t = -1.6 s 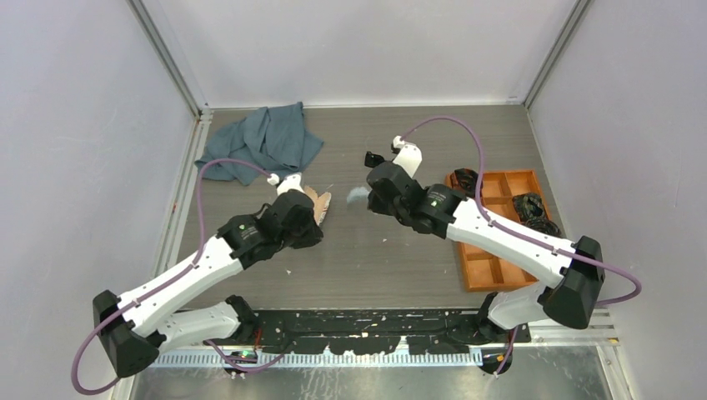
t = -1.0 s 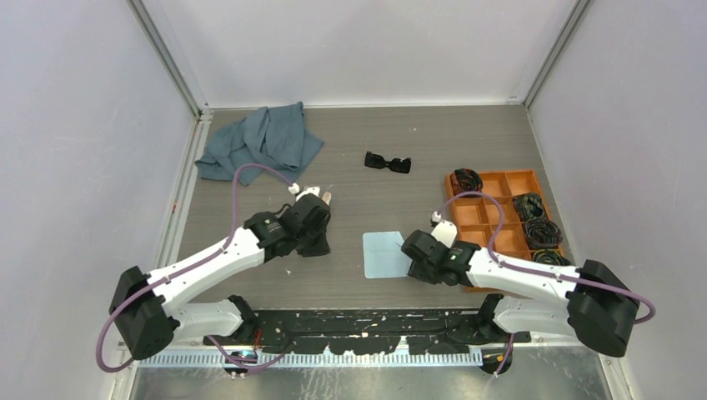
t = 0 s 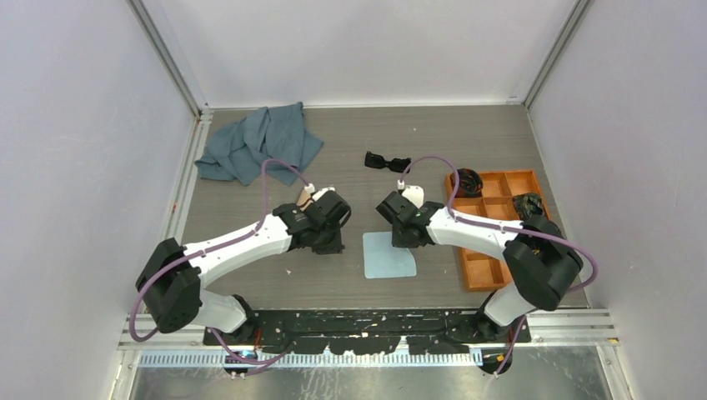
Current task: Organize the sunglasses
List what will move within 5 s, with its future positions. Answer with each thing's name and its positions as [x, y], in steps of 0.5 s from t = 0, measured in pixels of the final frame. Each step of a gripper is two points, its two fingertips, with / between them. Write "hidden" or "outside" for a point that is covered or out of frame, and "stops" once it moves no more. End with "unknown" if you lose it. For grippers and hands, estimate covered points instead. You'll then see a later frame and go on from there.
robot's left gripper: [336, 250]/[340, 249] [329, 254]/[333, 253] [328, 256]/[332, 255] [330, 256]/[333, 256] [332, 256]/[341, 255] [352, 239]/[363, 238] [362, 236]/[370, 236] [368, 235]/[369, 235] [364, 239]/[364, 239] stops
robot's right gripper: [399, 243]/[404, 243] [390, 236]/[393, 237] [392, 235]/[396, 235] [394, 235]/[394, 235] [397, 233]/[397, 233] [408, 232]/[408, 232] [418, 231]/[418, 231] [419, 233]/[419, 233] [401, 238]/[403, 238] [392, 242]/[393, 242] [413, 224]/[415, 225]

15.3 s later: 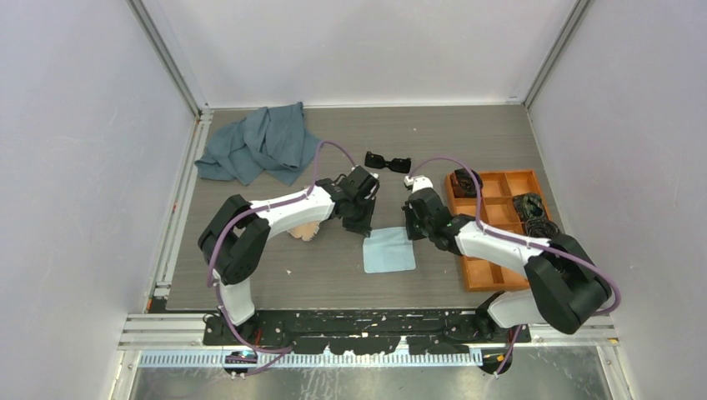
robot's left gripper: [368, 234]/[369, 234] [365, 238]/[366, 239] [365, 240]/[366, 240] [365, 245]/[366, 245] [367, 252]/[368, 253] [366, 256]/[367, 256] [368, 257]/[369, 257] [368, 257]/[369, 257] [368, 260]/[368, 260] [367, 260]/[370, 261] [360, 257]/[370, 259]
robot's right gripper: [408, 227]/[408, 227] [406, 225]/[406, 225] [405, 229]/[405, 229] [405, 233]/[405, 233] [409, 241]/[409, 241] [408, 244]/[408, 244] [409, 245]/[409, 245] [410, 247]/[410, 247] [409, 247]/[409, 247] [409, 250]/[410, 250] [409, 253]/[415, 252]

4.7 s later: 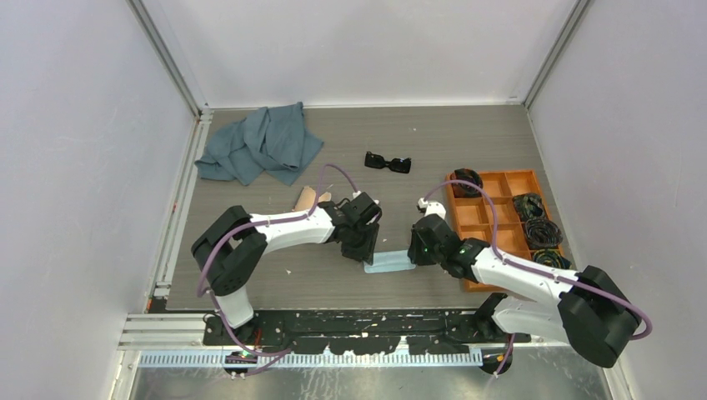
robot's left gripper: [362, 260]/[372, 262] [365, 252]/[373, 253] [366, 253]/[372, 254] [366, 252]/[371, 252] [368, 250]/[372, 250] [368, 244]/[374, 244] [357, 274]/[369, 274] [359, 276]/[367, 275] [368, 274]/[371, 273] stops
robot's right gripper: [409, 254]/[413, 253] [405, 248]/[410, 248] [390, 253]/[394, 253] [388, 259]/[393, 259] [391, 264]/[395, 263] [406, 258]/[410, 258] [417, 267]/[425, 270] [415, 266]/[423, 270] [417, 268]/[424, 272] [415, 269]/[423, 273] [416, 269]/[417, 270]

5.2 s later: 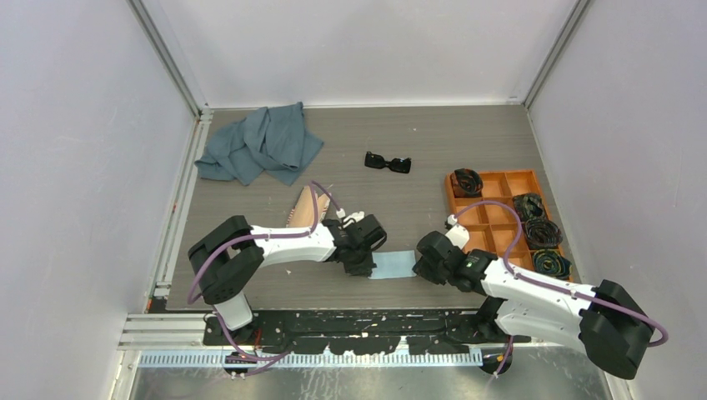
robot's left gripper: [369, 273]/[369, 273] [369, 272]/[370, 272] [370, 270]/[370, 270] [370, 266]/[371, 266] [370, 267]/[371, 267] [370, 267]/[371, 267] [370, 267]/[371, 267] [370, 267]/[371, 267] [371, 259]/[372, 259] [374, 250]/[375, 250] [373, 259]/[374, 259]
robot's right gripper: [414, 268]/[420, 271] [415, 270]/[418, 272] [415, 267]/[415, 267] [414, 266]/[422, 270] [411, 268]/[413, 269] [413, 269]/[418, 271] [413, 270]/[417, 272] [416, 272]/[417, 272] [413, 261]/[413, 261] stops

